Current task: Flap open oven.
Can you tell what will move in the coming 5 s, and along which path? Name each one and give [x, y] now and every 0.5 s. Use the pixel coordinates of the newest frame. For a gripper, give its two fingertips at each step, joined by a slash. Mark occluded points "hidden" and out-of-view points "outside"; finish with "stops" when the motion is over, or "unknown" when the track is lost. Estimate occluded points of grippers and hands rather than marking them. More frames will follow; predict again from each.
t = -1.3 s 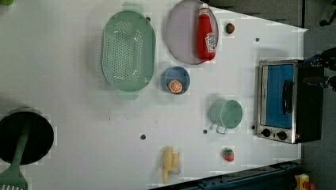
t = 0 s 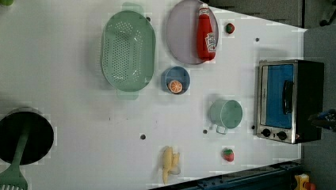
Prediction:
blue oven door: [279, 97] [279, 97] [279, 97] [279, 97] [279, 97] [279, 97] [278, 97] [271, 96] [263, 96] [256, 96] [252, 96]
black robot gripper: [311, 123]/[308, 118] [312, 113]/[310, 109] [307, 106]/[306, 103] [302, 104]/[301, 101] [297, 103]/[297, 100] [293, 102]/[293, 99] [288, 101]/[288, 98] [273, 100]/[273, 97] [258, 99]/[258, 96] [249, 99]/[249, 96] [243, 99]/[243, 96]

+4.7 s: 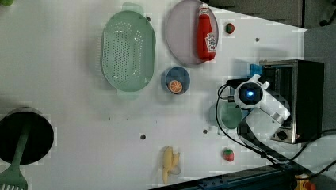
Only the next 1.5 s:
green mug: [226, 115] [228, 117] [225, 132] [223, 128]
black robot gripper: [245, 99]/[245, 96] [242, 98]/[242, 95] [250, 90]/[249, 87] [309, 90]/[307, 86]

